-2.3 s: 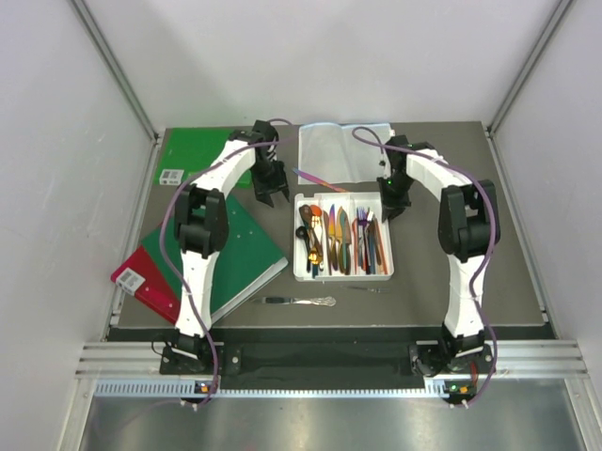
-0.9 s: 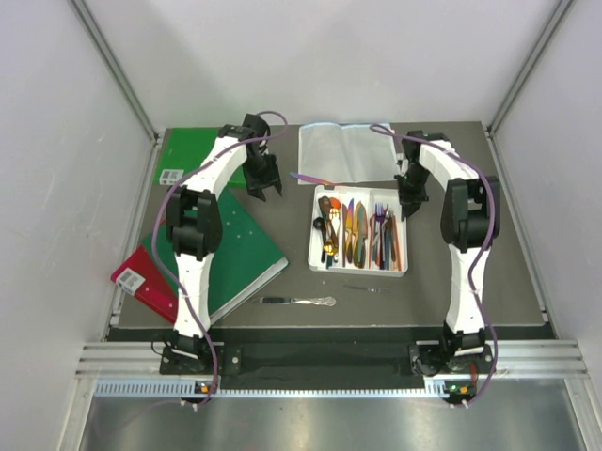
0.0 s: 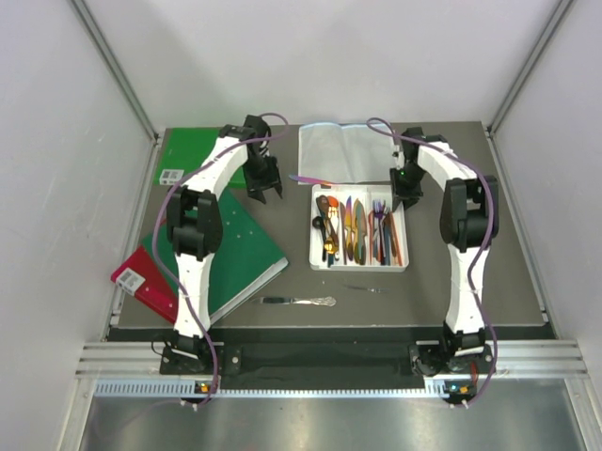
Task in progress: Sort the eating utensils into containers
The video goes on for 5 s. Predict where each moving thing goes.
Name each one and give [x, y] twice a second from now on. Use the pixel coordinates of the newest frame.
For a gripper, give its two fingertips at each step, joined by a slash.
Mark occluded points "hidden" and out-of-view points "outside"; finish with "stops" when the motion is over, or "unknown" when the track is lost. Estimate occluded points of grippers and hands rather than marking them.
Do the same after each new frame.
robot's left gripper: [266, 202]/[281, 197] [291, 187]/[303, 179] [293, 177]/[304, 169] [295, 182]/[306, 175] [292, 183]/[302, 178] [296, 183]/[299, 181] [279, 186]/[288, 182] [264, 185]/[273, 181] [266, 199]/[275, 195] [274, 203]/[283, 198] [292, 211]/[301, 207]
robot's right gripper: [393, 211]/[399, 211] [394, 212]/[401, 212] [407, 205]/[415, 206] [418, 216]/[426, 218] [428, 220]/[436, 223] [431, 219]/[439, 222] [419, 134]/[426, 137] [324, 144]/[331, 145] [321, 175]/[328, 176] [321, 185]/[326, 185] [323, 187]/[329, 187]

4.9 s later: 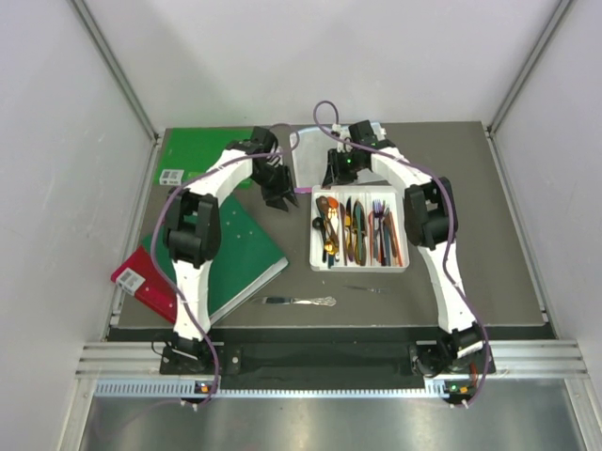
white mesh zipper pouch: [341, 156] [341, 156] [349, 152] [353, 150] [353, 150] [351, 153] stops
robot's left gripper: [289, 210]/[298, 206] [310, 227]/[319, 225] [312, 236]/[315, 236] [313, 250]/[317, 250] [300, 245]/[314, 243] [271, 219]/[286, 214] [269, 224]/[283, 219] [269, 224]/[283, 219] [268, 228]/[282, 223] stops
robot's right gripper: [322, 187]/[328, 187] [325, 186]/[330, 186] [335, 177]/[336, 177] [331, 175]/[337, 175] [327, 177]/[334, 177] [325, 181]/[332, 181] [319, 185]/[326, 185] [311, 185]/[318, 186] [309, 186]/[317, 187] [310, 188]/[317, 188] [323, 184]/[329, 184]

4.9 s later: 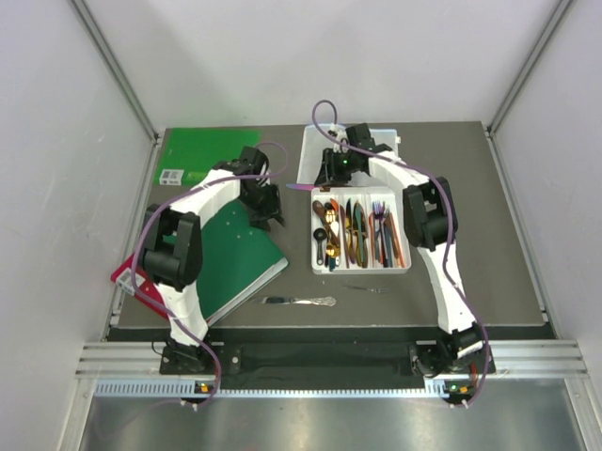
white cutlery tray with utensils: [360, 230] [360, 230] [359, 231] [358, 232] [357, 233] [357, 233] [357, 233] [362, 237] [369, 242] stops
robot's left gripper: [271, 229]/[284, 225] [273, 229]/[286, 225] [272, 228]/[285, 224] [269, 225]/[283, 221] [272, 198]/[285, 194] [288, 193]/[300, 188] [306, 180]/[317, 175] [334, 189]/[343, 183] [340, 192]/[348, 186] [331, 185]/[340, 179] [322, 198]/[331, 193]
robot's right gripper: [316, 185]/[323, 185] [327, 184]/[334, 184] [317, 189]/[323, 190] [297, 193]/[303, 193] [318, 181]/[325, 182] [352, 187]/[360, 189] [358, 195]/[367, 196] [367, 202]/[373, 204] [383, 209]/[390, 211] [387, 213]/[395, 215] [387, 213]/[395, 215]

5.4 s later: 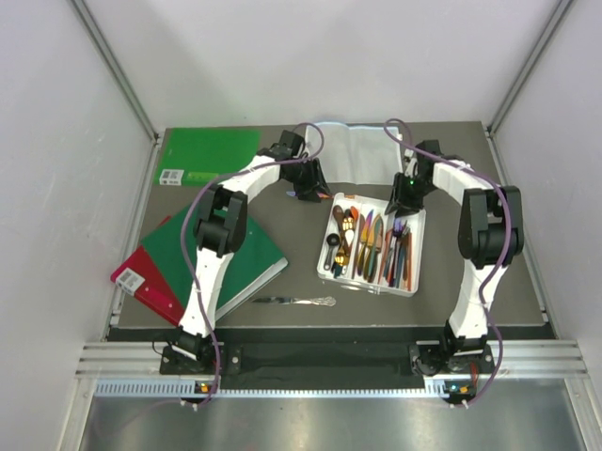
white cutlery tray with utensils: [373, 244] [385, 246] [398, 238] [405, 233] stops
robot's left gripper: [320, 200]/[330, 195] [307, 195]/[318, 190] [304, 197]/[315, 192] [307, 202]/[318, 197] [289, 202]/[302, 201] [313, 244]/[326, 252] [343, 262]/[351, 275] [353, 278]/[357, 292] [356, 279]/[359, 293] [361, 288]/[361, 291] [360, 294]/[360, 294]
robot's right gripper: [388, 214]/[396, 216] [406, 217]/[414, 220] [420, 208]/[428, 211] [420, 196]/[430, 200] [425, 208]/[437, 214] [426, 242]/[439, 249] [437, 244]/[451, 251] [437, 249]/[451, 256] stops

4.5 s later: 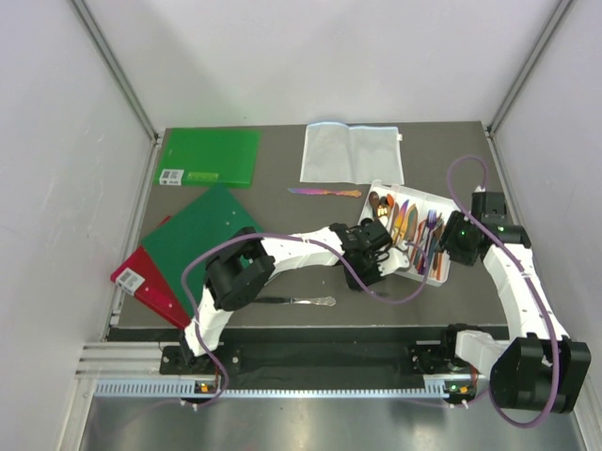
robot's left gripper: [361, 288]/[362, 291] [360, 294]/[360, 294] [359, 283]/[359, 283] [363, 280]/[365, 285] [365, 291]/[368, 298] [362, 291]/[365, 299] [364, 286]/[368, 295] [366, 292]/[366, 293] [361, 299]/[361, 299] [355, 274]/[355, 274] [357, 275]/[361, 281]

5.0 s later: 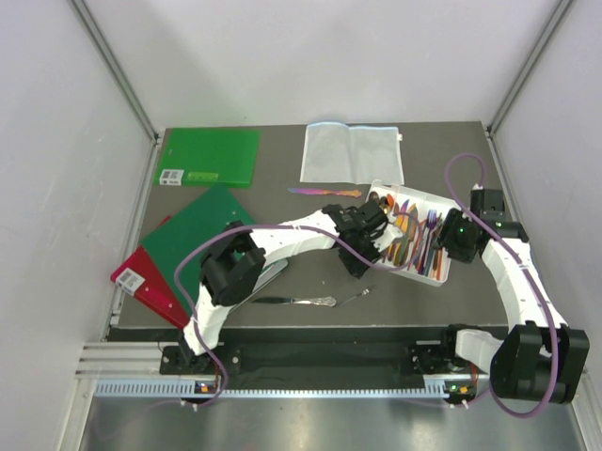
small silver fork: [355, 297] [355, 297] [355, 297] [353, 298] [350, 294] [368, 217] [410, 223] [418, 233] [424, 240] [428, 243] [429, 243]
robot's left gripper: [356, 272]/[360, 278] [360, 282]/[365, 291] [369, 287]/[374, 296] [373, 289]/[373, 289] [370, 284]/[370, 284] [376, 209]/[376, 209] [423, 207]/[423, 207] [433, 216]/[433, 216] [427, 224]/[427, 224] [426, 232]/[432, 234] [357, 179]/[364, 179]
robot's right gripper: [434, 246]/[449, 254] [434, 246]/[448, 253] [434, 246]/[448, 253] [434, 246]/[449, 254] [433, 247]/[448, 254] [434, 245]/[449, 253] [447, 235]/[462, 244] [446, 246]/[460, 257] [448, 254]/[463, 264] stops

